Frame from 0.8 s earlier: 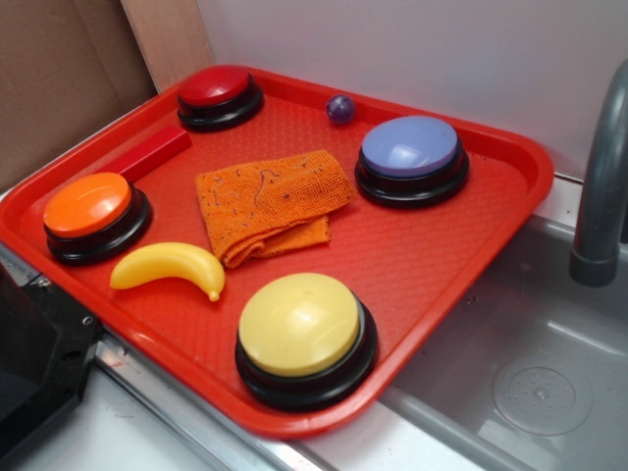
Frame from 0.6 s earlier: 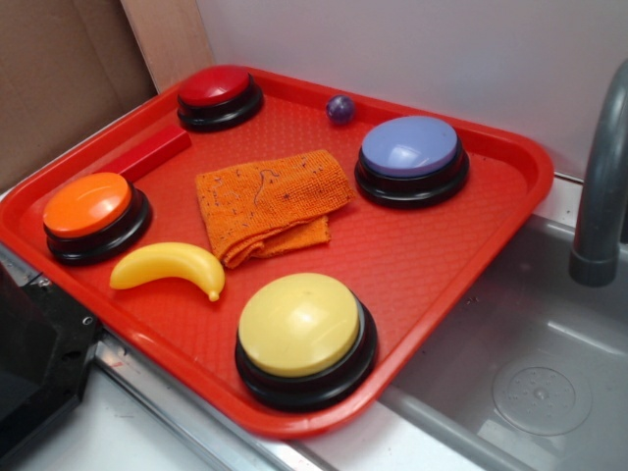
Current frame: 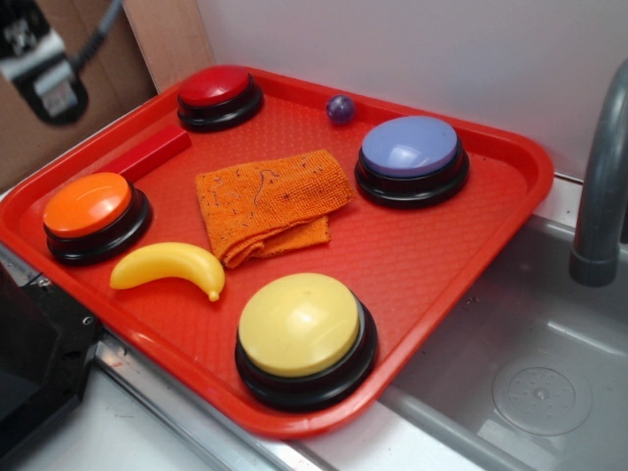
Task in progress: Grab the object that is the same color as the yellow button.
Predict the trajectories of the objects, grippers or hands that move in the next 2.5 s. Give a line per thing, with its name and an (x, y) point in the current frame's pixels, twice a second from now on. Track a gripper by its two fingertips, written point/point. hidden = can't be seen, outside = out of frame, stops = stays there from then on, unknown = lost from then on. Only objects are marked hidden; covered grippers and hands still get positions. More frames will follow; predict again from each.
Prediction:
yellow toy banana: (170, 265) (170, 265) (170, 268) (171, 263) (162, 183) (151, 86)
robot's right gripper: (45, 60)/(76, 98) (111, 183)/(111, 236) (159, 236)/(161, 289) (188, 255)/(193, 304) (177, 233)/(184, 264) (146, 111)/(175, 130)

